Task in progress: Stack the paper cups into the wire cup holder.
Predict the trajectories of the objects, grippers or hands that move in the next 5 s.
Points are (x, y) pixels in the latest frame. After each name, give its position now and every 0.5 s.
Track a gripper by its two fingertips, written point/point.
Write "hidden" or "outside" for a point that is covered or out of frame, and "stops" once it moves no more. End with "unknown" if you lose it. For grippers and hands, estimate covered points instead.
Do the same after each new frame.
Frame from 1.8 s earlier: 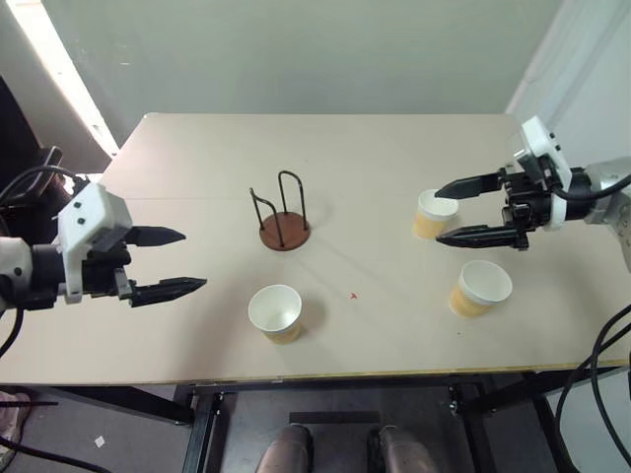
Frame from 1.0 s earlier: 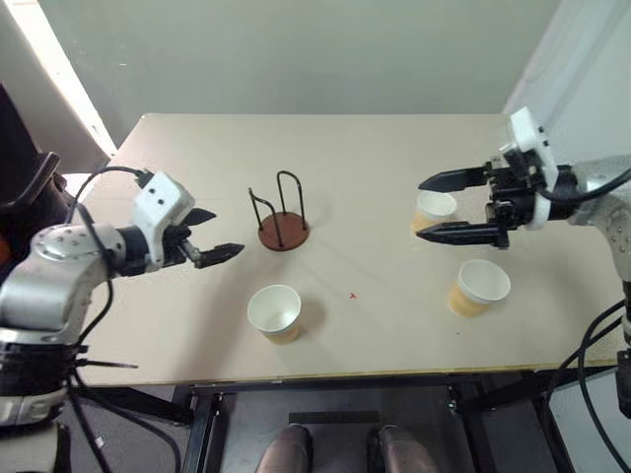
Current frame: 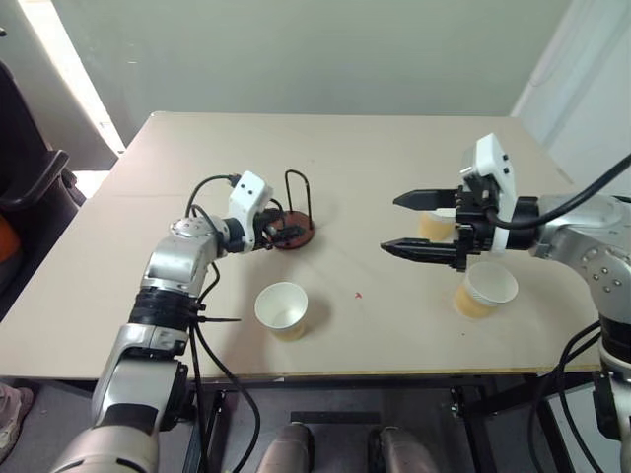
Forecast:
wire cup holder with wooden base: (290, 217) (296, 218) (326, 245) (356, 272) (367, 291) (366, 297) (366, 297) (366, 297) (366, 297) (359, 296) (357, 296)
yellow and white paper cup: (486, 290) (486, 290) (488, 290) (489, 291) (490, 291) (490, 291) (490, 291) (490, 291) (488, 290) (448, 217) (392, 236)
left gripper: (288, 213)/(306, 231) (299, 218)/(302, 221) (328, 246)/(331, 250) (358, 274)/(361, 279) (364, 288)/(369, 310) (350, 287)/(350, 323) (325, 272)/(324, 309) (319, 210)/(325, 252) (320, 221)/(324, 264) (289, 222)/(295, 263) (278, 229)/(286, 270)
right gripper: (392, 202)/(380, 245) (399, 198)/(385, 240) (415, 221)/(407, 265) (431, 243)/(428, 291) (431, 256)/(431, 303) (451, 256)/(449, 301) (477, 266)/(474, 308) (481, 281)/(477, 323) (479, 289)/(472, 316) (461, 217)/(449, 233) (408, 234)/(402, 251)

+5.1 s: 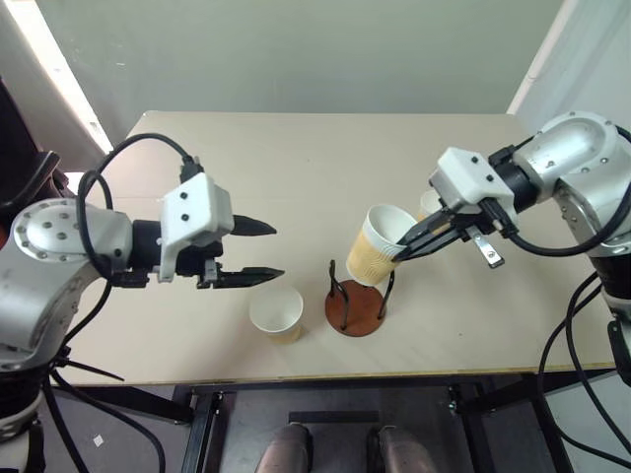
yellow and white paper cup: (381, 245) (370, 265) (359, 285) (355, 285) (355, 285) (355, 285) (355, 285) (355, 285) (355, 285) (355, 285) (360, 286)
yellow and white paper cup: (437, 214) (437, 214) (437, 214) (434, 214) (436, 213) (364, 214) (361, 249) (359, 265) (356, 277) (355, 279) (360, 279)
yellow and white paper cup: (278, 312) (278, 312) (278, 312) (273, 312) (273, 312) (273, 312) (273, 312) (273, 312) (273, 312) (268, 312) (271, 263)
left gripper: (277, 232)/(285, 272) (282, 210)/(294, 248) (288, 189)/(304, 224) (286, 194)/(301, 227) (268, 196)/(284, 231) (259, 216)/(273, 252) (254, 209)/(268, 245) (262, 228)/(273, 266) (266, 253)/(268, 290) (271, 276)/(273, 301) (281, 238)/(284, 247)
right gripper: (396, 243)/(391, 260) (406, 218)/(403, 246) (416, 192)/(415, 232) (425, 206)/(422, 231) (434, 213)/(429, 224) (384, 213)/(372, 236) (374, 253)/(369, 270) (366, 267)/(376, 281) (339, 210)/(356, 262) (343, 207)/(356, 264) (389, 200)/(402, 258)

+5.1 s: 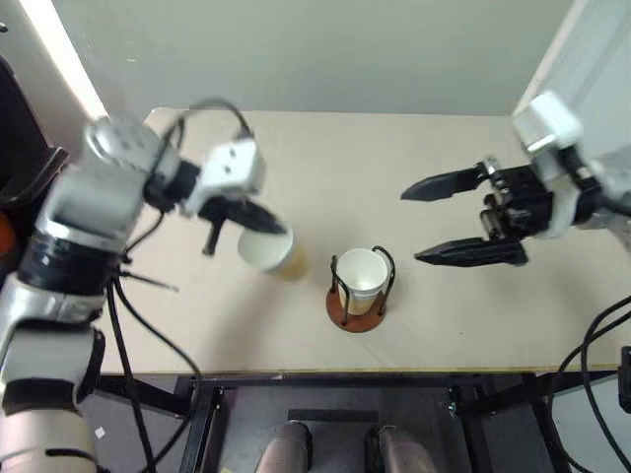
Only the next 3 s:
yellow and white paper cup: (362, 279) (362, 279) (375, 283) (375, 283) (374, 283) (368, 284) (365, 283)
yellow and white paper cup: (272, 251) (346, 234) (355, 247) (361, 258) (370, 269) (369, 276) (367, 276)
left gripper: (283, 228)/(286, 233) (361, 205)/(364, 216) (374, 219)/(376, 233) (380, 228)/(380, 241) (388, 232)/(380, 246) (341, 215)/(335, 234) (205, 274)/(208, 292)
right gripper: (400, 198)/(413, 256) (430, 190)/(437, 249) (444, 211)/(445, 268) (485, 227)/(480, 280) (480, 228)/(475, 281) (465, 227)/(461, 276) (487, 217)/(482, 259)

